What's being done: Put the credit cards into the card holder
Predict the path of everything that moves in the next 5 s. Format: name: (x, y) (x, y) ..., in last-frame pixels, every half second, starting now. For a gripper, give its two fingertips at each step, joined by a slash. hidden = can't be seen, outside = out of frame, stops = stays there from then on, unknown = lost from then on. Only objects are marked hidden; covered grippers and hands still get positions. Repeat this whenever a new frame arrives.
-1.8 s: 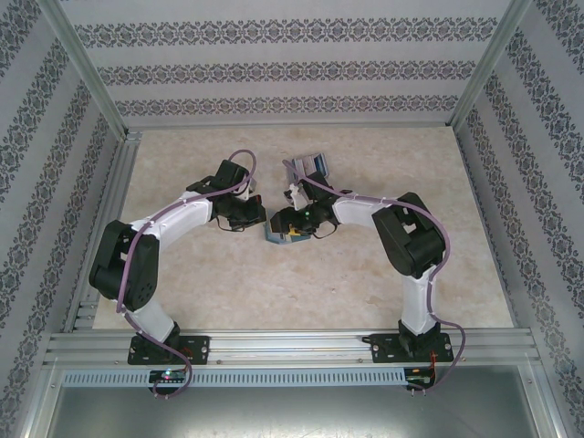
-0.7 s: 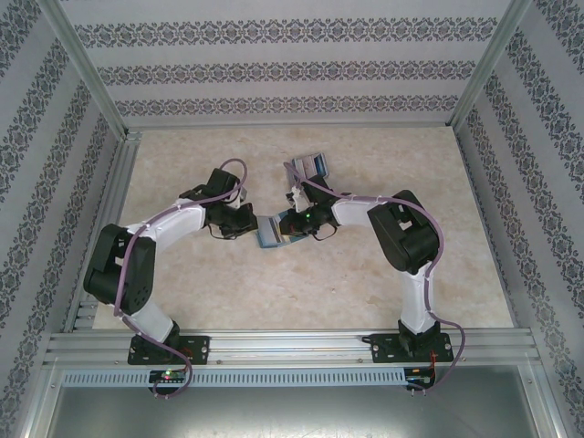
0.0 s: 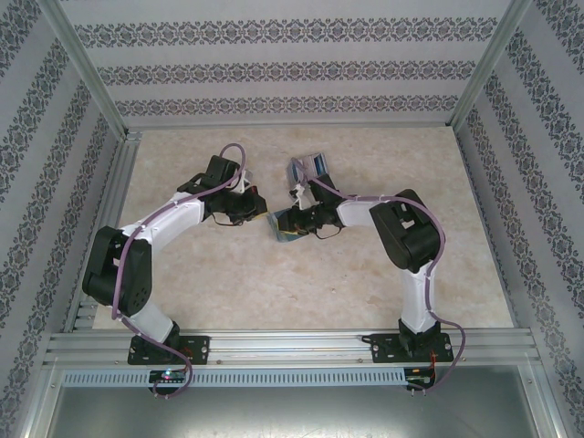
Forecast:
robot's left gripper: (267, 211)/(267, 211) (266, 211)/(266, 211) (263, 213)/(263, 212) (263, 215)/(263, 215) (262, 217)/(262, 217) (261, 216)/(261, 216) (261, 216)/(261, 216) (260, 216)/(261, 216) (260, 216)/(260, 216) (258, 219)/(258, 219) (250, 233)/(250, 232)
robot's right gripper: (277, 228)/(282, 230) (284, 227)/(291, 230) (281, 226)/(290, 228) (272, 223)/(283, 225) (270, 233)/(281, 234) (265, 234)/(278, 235) (263, 230)/(277, 232) (264, 231)/(279, 232) (271, 231)/(283, 232) (280, 230)/(288, 230) (307, 225)/(318, 228)

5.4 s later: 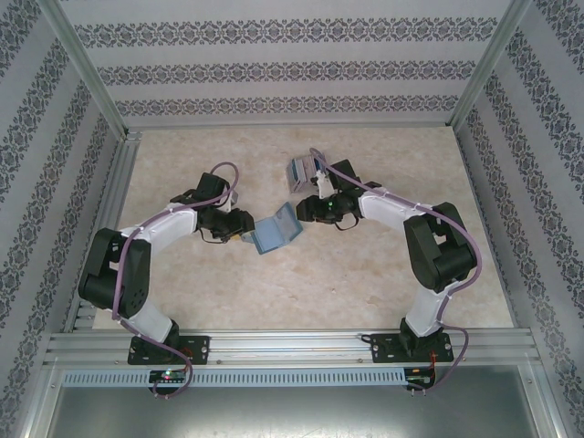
robot's left gripper: (242, 233)/(252, 229) (241, 193)/(253, 189) (257, 197)/(269, 191) (270, 186)/(281, 180) (283, 188)/(294, 182) stops
robot's right gripper: (299, 216)/(310, 218) (321, 183)/(335, 186) (318, 161)/(332, 165) (306, 161)/(320, 164) (307, 165)/(321, 168) (307, 166)/(319, 168) (310, 167)/(317, 168) (312, 167)/(317, 168) (311, 168)/(318, 169) (313, 167)/(316, 168) (309, 162)/(320, 164)

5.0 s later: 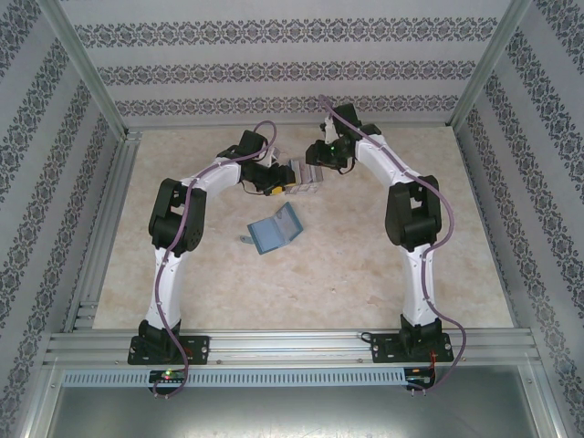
black credit card: hidden hidden (309, 170) (310, 168) (313, 166) (319, 164) (318, 173) (294, 208) (283, 225) stops
robot's left gripper: (285, 189)/(295, 184) (286, 188)/(296, 182) (286, 188)/(296, 182) (286, 188)/(296, 183) (285, 188)/(296, 183) (285, 188)/(295, 183) (274, 191)/(285, 186) (256, 216)/(265, 213) (249, 228)/(253, 227) (248, 235)/(250, 235) (248, 237)/(250, 237)
robot's right gripper: (309, 162)/(320, 164) (301, 164)/(313, 167) (303, 165)/(310, 167) (309, 165)/(311, 165) (314, 163)/(315, 163) (322, 159)/(323, 159) (327, 162)/(328, 162) (294, 206)/(294, 206) (287, 218)/(287, 218) stops

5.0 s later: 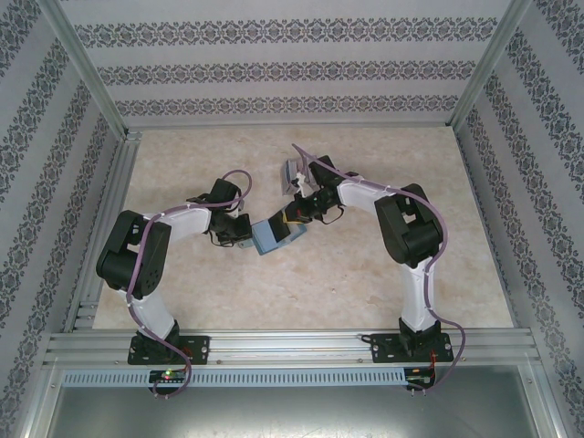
black credit card: (279, 226) (284, 222) (289, 218) (292, 217) (285, 223) (278, 230) (283, 201) (282, 190) (282, 186) (281, 185) (285, 200)
robot's left gripper: (248, 237)/(250, 237) (249, 237)/(250, 237) (249, 237)/(250, 237) (249, 237)/(250, 237) (249, 235)/(254, 234) (253, 226)/(261, 223) (263, 193)/(271, 188) (269, 194)/(275, 189) (275, 184)/(275, 184) (275, 183)/(275, 183) (261, 213)/(264, 210)
robot's right gripper: (285, 221)/(285, 221) (289, 219)/(289, 219) (296, 212)/(296, 213) (298, 211)/(298, 211) (290, 218)/(291, 219) (285, 225)/(286, 225) (293, 193)/(293, 193) (290, 185)/(290, 186) (289, 183)/(290, 184) (284, 183)/(285, 184) (293, 200)/(293, 200)

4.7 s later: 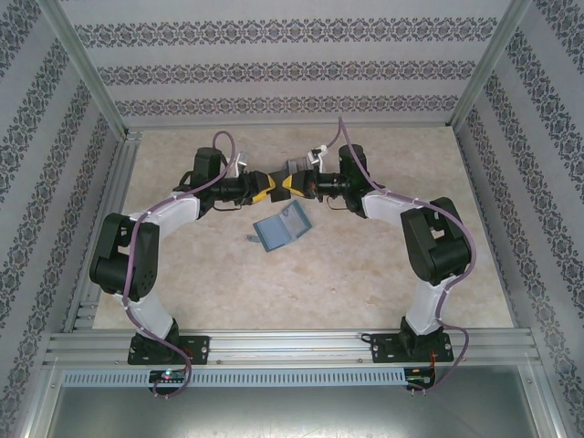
black credit card: (280, 186) (288, 210) (286, 214) (285, 217) (285, 222) (281, 228) (276, 231) (275, 233) stops
robot's left gripper: (270, 191)/(275, 185) (259, 225)/(261, 224) (258, 239)/(260, 238) (258, 238)/(259, 238) (257, 238)/(259, 237) (257, 238)/(259, 237) (258, 238)/(259, 238) (258, 238)/(259, 238) (257, 226)/(262, 224) (263, 209)/(267, 208) (250, 241)/(254, 240)
robot's right gripper: (285, 184)/(285, 185) (292, 208)/(293, 208) (292, 210)/(292, 210) (288, 215)/(288, 215) (289, 220)/(289, 220) (287, 225)/(288, 225) (280, 228)/(280, 228) (275, 231)/(281, 230) (292, 216)/(300, 215) (301, 245)/(304, 246) (291, 223)/(294, 223)

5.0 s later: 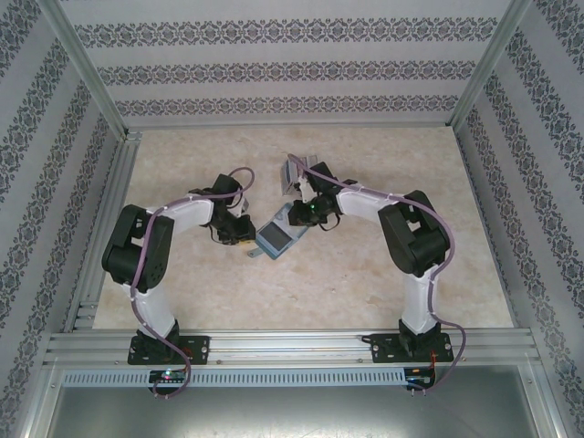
robot's left gripper: (250, 241)/(254, 240) (264, 254)/(268, 253) (245, 222)/(251, 220) (241, 220)/(247, 217) (255, 206)/(262, 201) (259, 198)/(267, 193) (256, 201)/(264, 196) (257, 203)/(264, 198) (257, 209)/(264, 204) stops
robot's right gripper: (291, 223)/(294, 223) (274, 219)/(277, 219) (260, 228)/(264, 227) (287, 192)/(295, 192) (324, 166)/(333, 168) (303, 160)/(313, 162) (297, 161)/(309, 163) (302, 161)/(315, 162) (300, 165)/(314, 166) (298, 169)/(309, 169) (298, 168)/(307, 168)

